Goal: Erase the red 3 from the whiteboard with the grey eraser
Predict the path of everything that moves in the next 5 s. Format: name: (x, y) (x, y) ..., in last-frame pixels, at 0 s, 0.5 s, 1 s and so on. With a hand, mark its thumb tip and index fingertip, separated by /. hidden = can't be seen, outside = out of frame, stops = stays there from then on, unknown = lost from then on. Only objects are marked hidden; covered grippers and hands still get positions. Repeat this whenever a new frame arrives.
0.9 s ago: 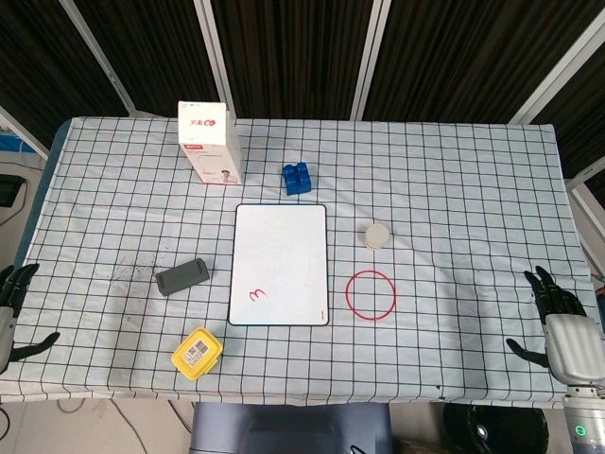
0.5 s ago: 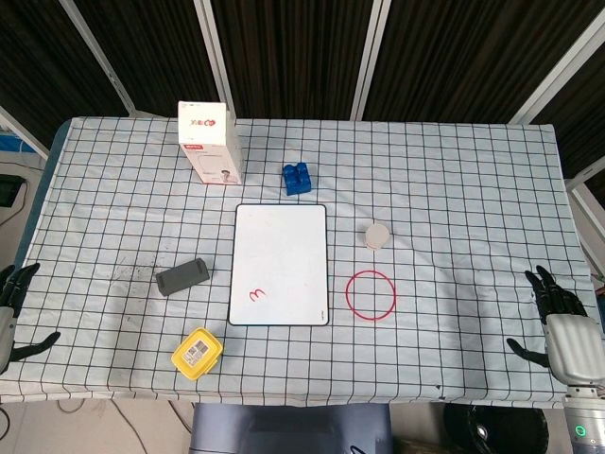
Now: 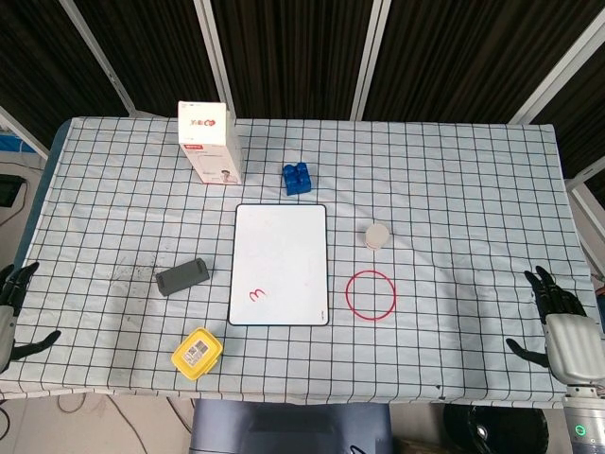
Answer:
grey eraser: (182, 276) (182, 276) (182, 276) (182, 276) (182, 276) (182, 276) (182, 276) (182, 273) (196, 264) (239, 270) (257, 276)
left robot hand: (60, 332)/(39, 263) (91, 325)/(83, 257) (127, 300)/(129, 235) (155, 298)/(165, 237) (173, 295)/(183, 243) (177, 292)/(186, 253) (178, 291)/(187, 259) (177, 287)/(185, 257) (191, 279)/(200, 247) (232, 284)/(247, 254) (251, 289)/(268, 262)

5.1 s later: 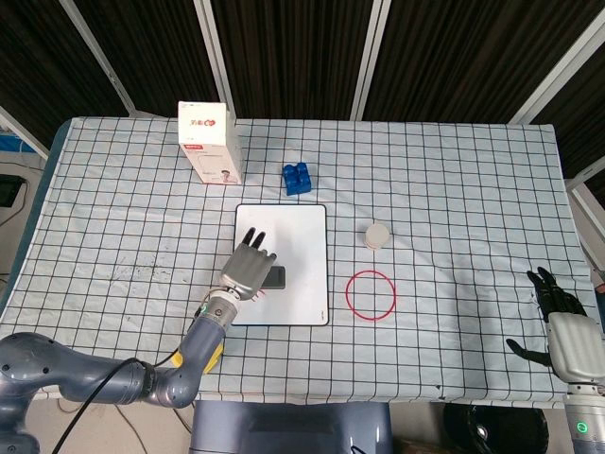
grey eraser: (259, 277) (257, 282) (257, 294) (256, 286) (254, 275) (256, 288) (244, 295) (210, 267) (166, 271) (158, 275) (158, 275)
left robot hand: (253, 289)/(270, 263) (251, 294)/(268, 269) (250, 306)/(268, 280) (249, 299)/(267, 273) (247, 288)/(265, 262) (248, 301)/(266, 275) (236, 308)/(254, 282) (204, 283)/(219, 252) (162, 286)/(174, 255) (152, 294)/(170, 245) (146, 296)/(164, 233)

